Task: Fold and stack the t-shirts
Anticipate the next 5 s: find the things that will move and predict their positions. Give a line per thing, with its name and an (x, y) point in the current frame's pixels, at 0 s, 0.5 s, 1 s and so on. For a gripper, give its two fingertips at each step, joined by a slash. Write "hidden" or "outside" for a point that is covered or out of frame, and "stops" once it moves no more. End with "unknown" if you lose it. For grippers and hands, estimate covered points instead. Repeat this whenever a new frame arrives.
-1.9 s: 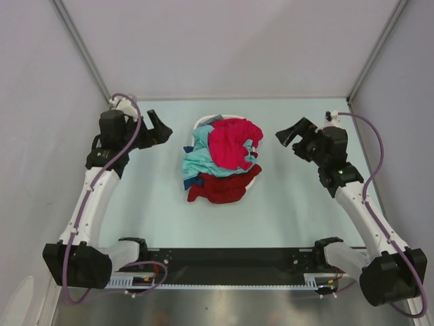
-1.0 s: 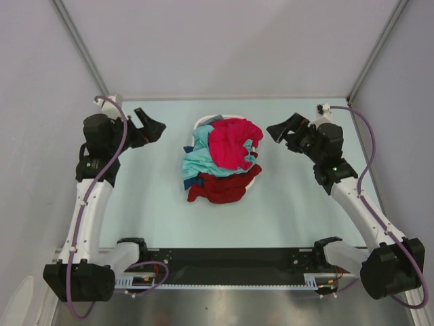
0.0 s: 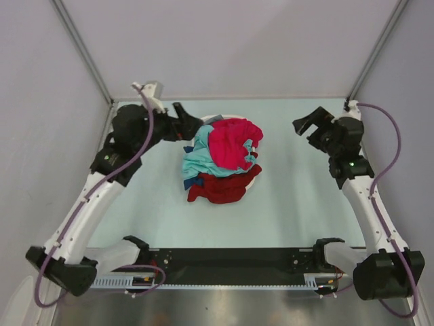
white laundry basket of clothes: (222, 157) (222, 157) (222, 157) (218, 156) (208, 154) (184, 148) (150, 139) (135, 132) (127, 130) stops
bright pink t-shirt: (233, 142) (233, 142) (233, 142) (227, 140) (216, 138) (191, 132) (157, 124) (143, 116) (134, 113) stops
robot's left gripper: (180, 120)/(202, 121) (266, 145)/(289, 154) (270, 163)/(288, 170) (259, 155)/(275, 158) (246, 155)/(262, 157) (223, 147)/(239, 148) (190, 147)/(206, 149) (178, 129)/(193, 130) (171, 121)/(186, 120) (175, 135)/(193, 135) (152, 155)/(168, 151)
robot's right gripper: (295, 122)/(312, 134) (323, 132)/(338, 148) (326, 137)/(343, 154) (317, 136)/(333, 152) (288, 142)/(305, 154) (290, 141)/(307, 154) (286, 140)/(303, 153) (286, 138)/(303, 151) (285, 136)/(303, 149) (287, 137)/(305, 150) (286, 140)/(303, 153)

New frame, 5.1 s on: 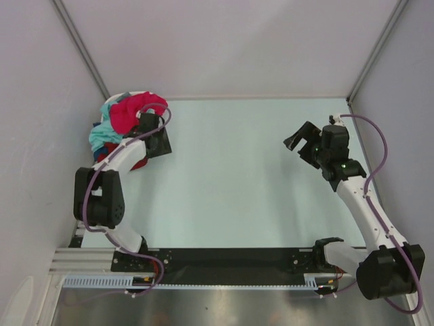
white laundry basket of clothes: (127, 130) (121, 122) (119, 118) stops
bright pink t-shirt: (134, 113) (128, 104) (126, 101) stops
robot's left gripper: (151, 156)/(167, 152) (145, 154)/(159, 150) (147, 148)/(162, 144) (135, 136)/(158, 128) (133, 152)/(154, 141) (132, 131)/(151, 120) (131, 119)/(150, 108) (150, 142)/(169, 133) (161, 162)/(179, 153) (150, 148)/(170, 138) (122, 115)/(141, 104)
robot's right gripper: (285, 141)/(303, 153) (282, 138)/(300, 150) (282, 137)/(299, 149) (283, 136)/(302, 145) (281, 138)/(298, 147) (292, 116)/(303, 130) (261, 108)/(279, 116) (281, 116)/(300, 124) (277, 118)/(297, 126) (258, 135)/(278, 140) (255, 106)/(276, 110)

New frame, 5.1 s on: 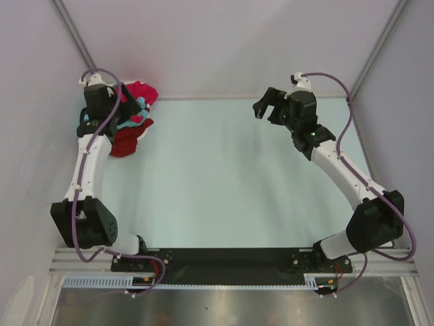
bright pink t-shirt: (125, 101) (125, 101) (125, 101) (125, 101) (125, 101) (129, 99) (129, 99) (129, 99) (126, 95) (119, 79) (161, 106)
robot's left gripper: (120, 116)/(139, 104) (113, 120)/(130, 106) (110, 120)/(124, 105) (113, 119)/(125, 104) (117, 112)/(121, 107) (114, 105)/(114, 105) (111, 104)/(111, 104) (113, 112)/(113, 112) (101, 100)/(101, 100) (67, 16)/(67, 16) outside
robot's right gripper: (255, 105)/(276, 110) (255, 110)/(275, 115) (258, 113)/(277, 118) (264, 111)/(283, 117) (268, 115)/(287, 121) (265, 119)/(284, 124) (256, 122)/(275, 125) (259, 122)/(277, 125) (258, 128)/(277, 131) (258, 126)/(276, 129) (271, 119)/(290, 126)

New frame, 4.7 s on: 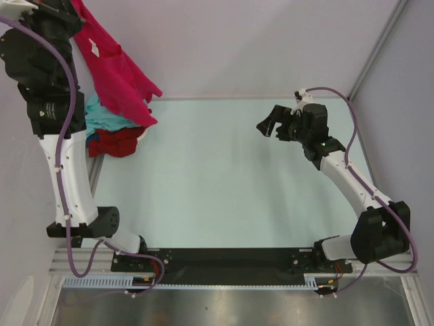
bright pink t-shirt: (117, 73) (187, 125) (214, 151) (228, 169) (231, 173) (231, 173) (231, 173) (231, 173) (230, 173) (229, 173) (225, 174)
robot's left gripper: outside (192, 16)/(192, 16) (256, 149)/(256, 149) (260, 161)/(260, 161) (237, 149)/(260, 154) (200, 163)/(222, 162) (200, 164)/(221, 162) (197, 172)/(212, 168) (201, 175)/(212, 171) (205, 174)/(207, 173) (190, 163)/(190, 163)
robot's right gripper: (258, 126)/(277, 129) (277, 119)/(297, 126) (291, 131)/(311, 141) (293, 136)/(313, 147) (283, 140)/(304, 148) (248, 157)/(270, 156) (255, 151)/(278, 154) (249, 163)/(271, 168) (244, 158)/(266, 163) (218, 178)/(240, 172) (188, 188)/(207, 177)

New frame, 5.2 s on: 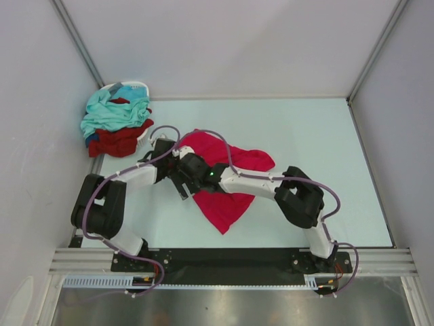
bright pink t-shirt: (222, 175) (219, 175) (218, 175) (220, 169) (225, 149) (215, 161) (225, 179) stops
robot's left gripper: (183, 170)/(183, 170) (179, 172)/(179, 172) (180, 172)/(180, 172) (181, 165)/(181, 165) (164, 90)/(164, 90) (161, 118)/(161, 118) (163, 144)/(163, 144) (165, 152)/(165, 152) (165, 151)/(165, 151) (165, 151)/(165, 151) (165, 146)/(165, 146)
robot's right gripper: (182, 192)/(200, 181) (187, 205)/(203, 192) (192, 197)/(195, 195) (222, 164)/(222, 164) (302, 75)/(302, 75) (258, 158)/(258, 158) (254, 191)/(275, 191) (273, 145)/(288, 153) (274, 148)/(285, 153) (273, 150)/(281, 152) (278, 149)/(278, 149)

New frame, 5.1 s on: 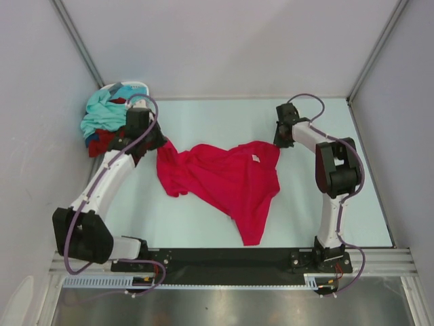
bright pink t-shirt: (228, 179) (241, 118) (244, 100) (218, 150) (227, 183) (227, 185) (227, 185) (225, 177) (220, 154) (240, 116) (254, 130)
robot's left gripper: (164, 138)/(164, 138) (155, 57)/(155, 57) (122, 40)/(122, 40) (148, 111)/(148, 111) (180, 176)/(180, 176) (181, 188)/(188, 184) (183, 187)/(188, 185) (183, 184)/(183, 184) (180, 142)/(180, 142) (147, 52)/(147, 52) (88, 85)/(88, 85)
robot's right gripper: (280, 146)/(280, 146) (312, 37)/(312, 37) (352, 7)/(352, 7) (316, 78)/(316, 78) (294, 139)/(294, 139) (293, 138)/(293, 138) (292, 139)/(292, 139) (290, 140)/(290, 140) (303, 115)/(303, 115) (350, 32)/(350, 32) (413, 41)/(413, 41)

